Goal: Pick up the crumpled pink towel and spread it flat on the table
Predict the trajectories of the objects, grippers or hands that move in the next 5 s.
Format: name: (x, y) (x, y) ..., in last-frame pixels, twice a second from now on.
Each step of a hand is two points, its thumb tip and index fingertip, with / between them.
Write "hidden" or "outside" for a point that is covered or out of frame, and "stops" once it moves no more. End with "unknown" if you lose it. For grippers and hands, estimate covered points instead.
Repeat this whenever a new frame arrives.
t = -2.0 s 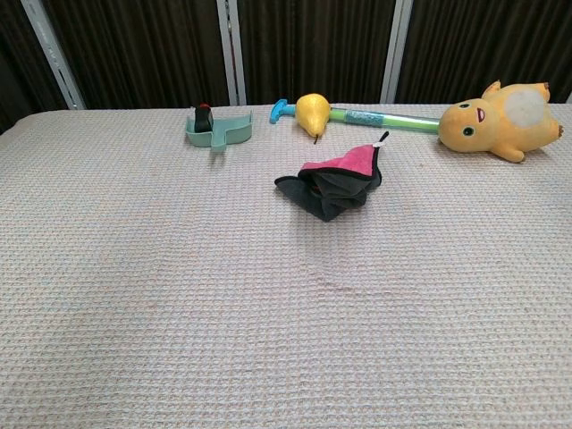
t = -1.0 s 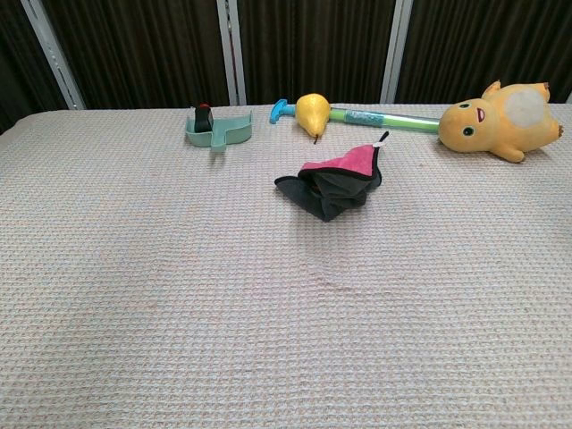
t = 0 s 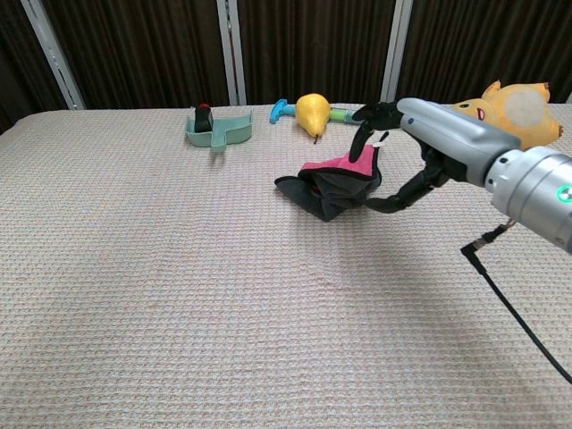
pink and dark grey towel: (333, 181) (333, 181) (333, 181) (334, 181) (336, 178) (339, 147) (333, 109) (316, 101) (304, 102) (303, 104) (300, 105)
left robot hand: outside outside outside outside outside outside outside outside (87, 136)/(88, 76) (156, 127)/(155, 95) (223, 130)/(217, 111)
right robot hand: (358, 200)/(351, 162) (326, 195)/(320, 158) (320, 195)/(319, 168) (331, 188)/(333, 173) (340, 176)/(341, 162) (340, 88)/(342, 74) (333, 9)/(334, 0) outside outside outside outside

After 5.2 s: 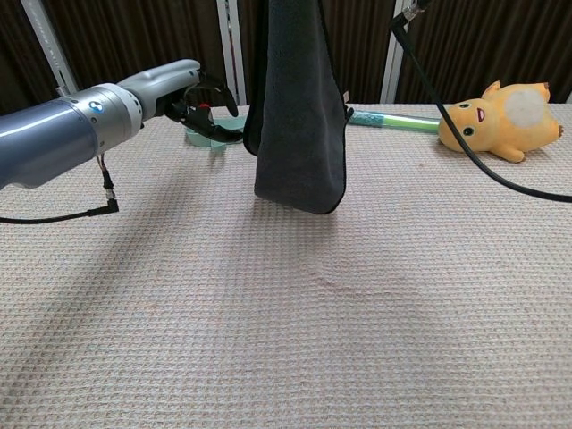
pink and dark grey towel: (297, 105) (292, 110) (294, 109) (299, 109) (306, 111) (313, 113) (312, 108) (310, 109) (309, 103) (313, 105) (324, 149)
left robot hand: (244, 135)/(236, 115) (257, 150)/(254, 134) (267, 158)/(264, 141) (261, 148)/(258, 133) (241, 120)/(237, 107) (220, 71)/(215, 59) (217, 29)/(212, 17) (233, 21)/(227, 9) (253, 21)/(246, 10) (269, 34)/(261, 24) (254, 99)/(245, 91)

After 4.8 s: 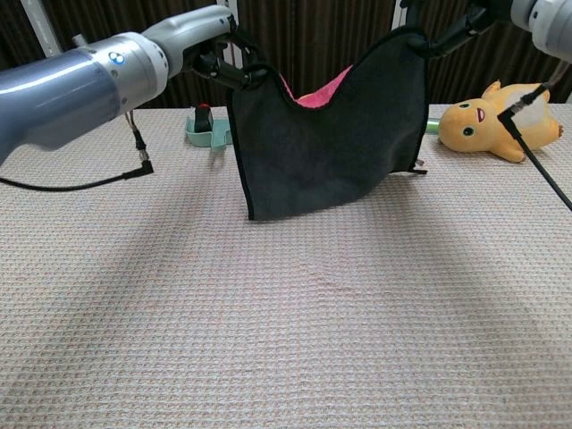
pink and dark grey towel: (327, 132) (320, 175) (327, 180) (326, 199) (329, 211) (331, 226) (333, 239) (336, 252) (341, 266) (345, 275) (346, 277)
left robot hand: (267, 73)/(257, 64) (234, 139)/(225, 131) (245, 149)/(233, 143) (241, 178)/(229, 174) (232, 193)/(220, 190) (219, 226)/(208, 222) (222, 255)/(213, 250) (229, 281)/(221, 273) (230, 312)/(235, 288) (211, 325)/(241, 243) (201, 314)/(211, 262)
right robot hand: (409, 42)/(412, 29) (433, 114)/(435, 101) (450, 122)/(452, 108) (464, 160)/(466, 148) (467, 189)/(467, 177) (452, 224)/(453, 212) (442, 253)/(442, 241) (438, 278)/(437, 267) (444, 294)/(420, 270) (462, 313)/(417, 223) (491, 284)/(452, 177)

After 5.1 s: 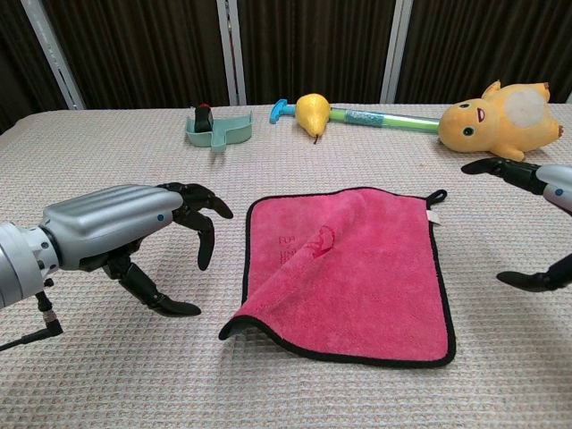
pink and dark grey towel: (346, 277) (346, 277) (346, 277) (346, 277) (346, 277) (346, 277) (344, 279) (341, 281) (329, 282) (315, 284) (309, 285)
left robot hand: (200, 311)/(203, 270) (236, 333)/(240, 288) (241, 336)/(245, 290) (241, 338)/(241, 294) (246, 339)/(251, 292) (247, 334)/(252, 298) (243, 339)/(244, 305) (235, 315)/(229, 304) (210, 297)/(199, 286) (190, 294)/(180, 283) (180, 292)/(185, 272)
right robot hand: (497, 276)/(461, 169) (513, 257)/(482, 153) (525, 250)/(497, 147) (528, 241)/(502, 139) (532, 244)/(507, 144) (534, 245)/(509, 145) (531, 248)/(505, 147) (533, 250)/(507, 149) (527, 252)/(500, 149) (522, 256)/(494, 153) (524, 259)/(495, 155)

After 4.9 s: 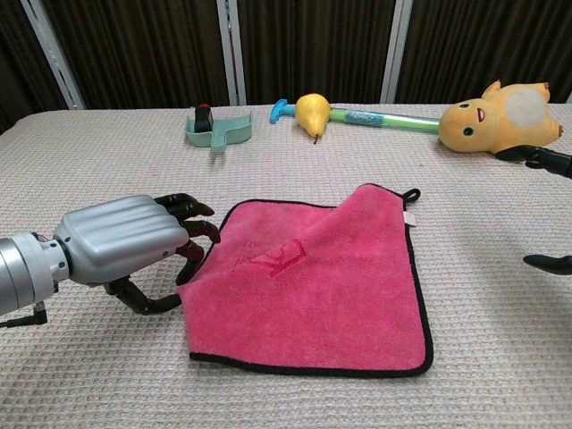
pink and dark grey towel: (309, 285) (309, 285) (309, 285) (308, 285) (302, 282) (294, 275) (286, 269) (267, 261) (264, 265) stops
left robot hand: (183, 297)/(179, 284) (165, 274)/(209, 221) (188, 242)/(236, 209) (207, 240)/(250, 217) (186, 238)/(228, 217) (167, 234)/(209, 207) (157, 241)/(201, 196) (130, 247)/(181, 190) (125, 262)/(174, 201) (152, 260)/(197, 193) (147, 283)/(212, 216)
right robot hand: (524, 259)/(495, 156) (524, 258)/(496, 155) (521, 249)/(495, 146) (524, 241)/(499, 141) (524, 242)/(499, 141) (520, 246)/(495, 143) (518, 248)/(492, 144) (509, 252)/(482, 146) (509, 256)/(482, 149) (518, 255)/(492, 147) (522, 253)/(495, 146)

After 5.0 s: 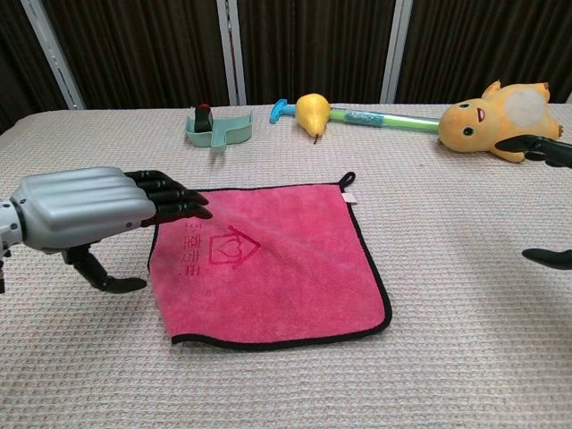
left robot hand: (147, 283)/(212, 216) (130, 328)/(211, 231) (164, 351)/(236, 247) (195, 349)/(258, 249) (194, 329)/(250, 235) (175, 306)/(226, 209) (166, 296)/(213, 196) (158, 298)/(209, 194) (151, 303)/(205, 197) (127, 330)/(198, 222) (106, 354)/(189, 246)
right robot hand: (522, 253)/(495, 146) (517, 255)/(489, 146) (515, 256)/(487, 147) (516, 258)/(488, 148) (518, 261)/(488, 151) (515, 264)/(486, 154) (514, 265)/(484, 155) (516, 265)/(487, 154) (521, 264)/(493, 153) stops

